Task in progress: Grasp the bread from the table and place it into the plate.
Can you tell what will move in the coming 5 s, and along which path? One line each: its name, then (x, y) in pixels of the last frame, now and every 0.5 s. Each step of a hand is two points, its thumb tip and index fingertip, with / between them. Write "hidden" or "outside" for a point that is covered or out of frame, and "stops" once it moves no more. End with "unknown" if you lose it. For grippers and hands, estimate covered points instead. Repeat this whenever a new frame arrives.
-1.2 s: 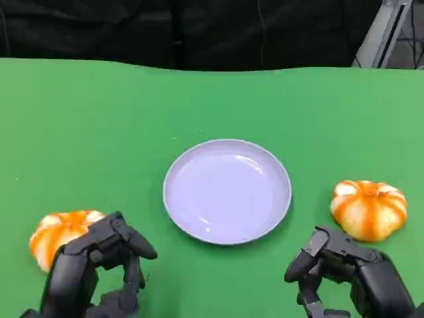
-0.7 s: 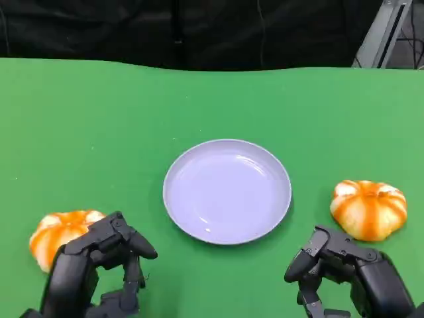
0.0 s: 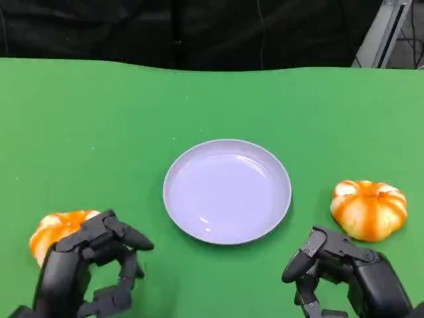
orange striped bread roll: (70, 240) (70, 240) (70, 240) (70, 240) (71, 237) (82, 220) (117, 190) (165, 154) (223, 158) (221, 188) (221, 203)
left robot hand: (133, 250)/(153, 247) (150, 263)/(139, 197) (117, 273)/(107, 187) (96, 270)/(91, 198) (92, 258)/(90, 210) (106, 236)/(101, 203) (139, 210)/(136, 178) (181, 184)/(184, 149) (237, 180)/(243, 148) (229, 213)/(244, 156) (224, 228)/(239, 145)
right robot hand: (301, 278)/(284, 280) (300, 278)/(284, 281) (297, 277)/(280, 281) (297, 277)/(280, 281) (296, 277)/(279, 280) (295, 276)/(278, 280) (294, 277)/(277, 280) (293, 277)/(276, 281) (291, 278)/(273, 283) stops

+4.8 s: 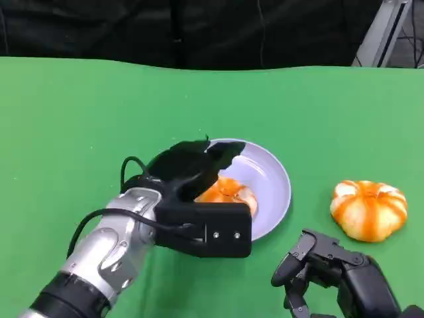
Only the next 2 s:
left robot hand: (224, 223)/(244, 144) (225, 236)/(231, 148) (189, 242)/(200, 183) (154, 249)/(168, 217) (126, 254)/(143, 245)
right robot hand: (291, 280)/(273, 284) (293, 282)/(275, 286) (298, 282)/(280, 286) (302, 282)/(285, 285) (306, 282)/(289, 285)

